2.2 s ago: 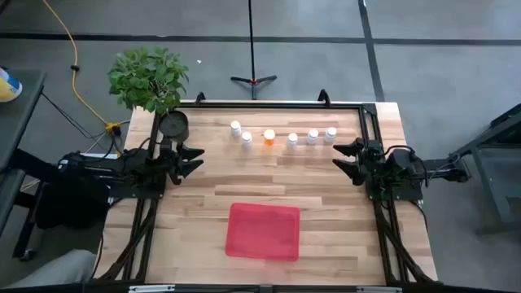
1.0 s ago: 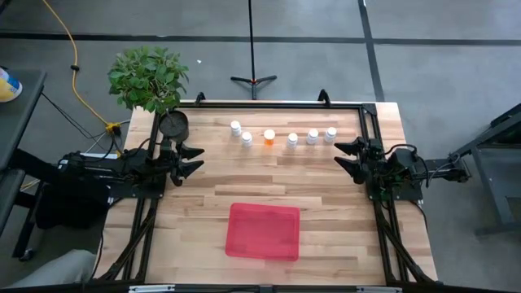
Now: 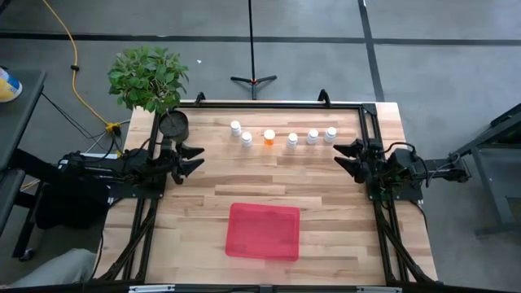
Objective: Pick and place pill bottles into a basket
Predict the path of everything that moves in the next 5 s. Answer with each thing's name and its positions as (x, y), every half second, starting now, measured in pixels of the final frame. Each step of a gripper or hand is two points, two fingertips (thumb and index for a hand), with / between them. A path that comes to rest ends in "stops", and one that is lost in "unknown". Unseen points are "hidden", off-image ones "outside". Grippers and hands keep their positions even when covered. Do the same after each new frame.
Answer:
robot's right gripper: (334, 158)/(333, 146) (332, 150)/(337, 140) (341, 134)/(355, 126) (352, 125)/(369, 119) (354, 119)/(372, 112) (351, 118)/(369, 109) (367, 90)/(387, 81) (367, 89)/(387, 83) (363, 88)/(383, 84) (362, 87)/(382, 85) (344, 119)/(361, 115)

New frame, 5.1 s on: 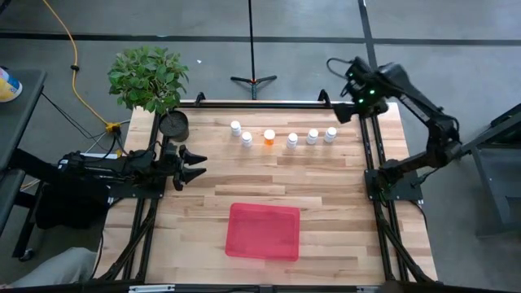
human hand: outside outside (2, 271)/(8, 279) (6, 270)/(13, 273) (7, 271)/(15, 275) (7, 272)/(16, 275) (7, 271)/(17, 272) (7, 270)/(17, 275) (11, 270)/(20, 273) outside outside
robot's right gripper: (340, 124)/(357, 120) (327, 125)/(343, 121) (325, 129)/(341, 124) (324, 132)/(340, 129) (322, 131)/(338, 128) (323, 130)/(340, 128) (321, 133)/(338, 132) (324, 133)/(341, 132) (325, 133)/(339, 132) (325, 133)/(337, 132) (326, 133)/(335, 132)

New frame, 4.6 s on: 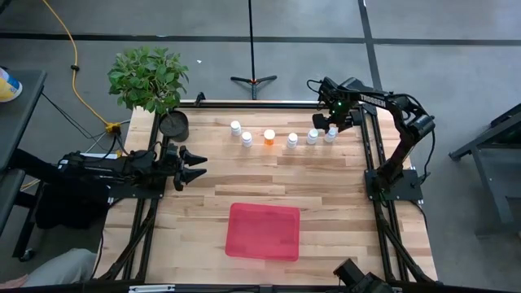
white pill bottle: (331, 135) (331, 135) (331, 135) (331, 135) (332, 131) hidden (324, 93) (306, 98) (279, 130) (255, 167) (256, 182)
robot's right gripper: (326, 133)/(337, 132) (326, 133)/(335, 132) (327, 133)/(334, 132) (328, 133)/(334, 132) (329, 129)/(335, 129) (334, 120)/(340, 120) (331, 106)/(337, 105) (310, 93)/(312, 88) (290, 138)/(287, 132) (262, 170)/(262, 164) (262, 183)/(264, 176)

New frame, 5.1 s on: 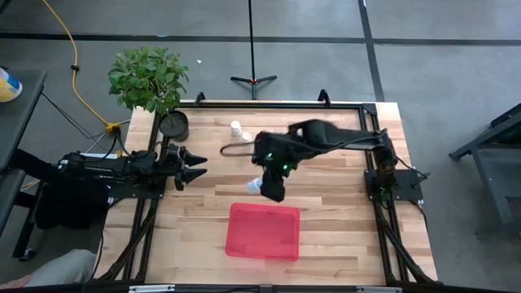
white pill bottle: (257, 184) hidden hidden hidden hidden hidden (289, 217) stops
robot's right gripper: (263, 188)/(264, 181) (279, 213)/(282, 206) (283, 218)/(286, 211) (284, 221)/(288, 215) (289, 221)/(292, 215) (288, 221)/(292, 213) (287, 223)/(293, 212) (280, 209)/(285, 198) (272, 163)/(279, 151) (278, 127)/(288, 115) (296, 95)/(308, 86)

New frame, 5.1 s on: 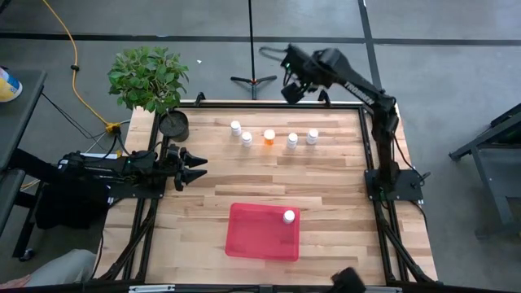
robot's right gripper: (300, 91)/(312, 83) (312, 88)/(324, 83) (315, 117)/(326, 112) (312, 131)/(322, 124) (307, 130)/(317, 123) (310, 131)/(320, 123) (311, 129)/(320, 121) (314, 137)/(323, 131) (312, 137)/(322, 131) (309, 134)/(319, 129) (306, 133)/(316, 127)

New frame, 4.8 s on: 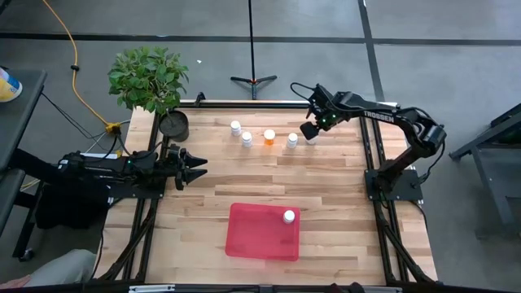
white pill bottle: (313, 137) (313, 137) (313, 137) (313, 137) (313, 137) (313, 137) (313, 136) (314, 130) hidden hidden (271, 139)
robot's right gripper: (307, 133)/(317, 128) (306, 132)/(317, 126) (306, 138)/(317, 132) (306, 138)/(317, 132) (306, 138)/(317, 132) (308, 136)/(314, 133) (309, 136)/(314, 133) (312, 129)/(318, 125) (305, 111)/(311, 107) (283, 120)/(289, 115) (263, 156)/(267, 149)

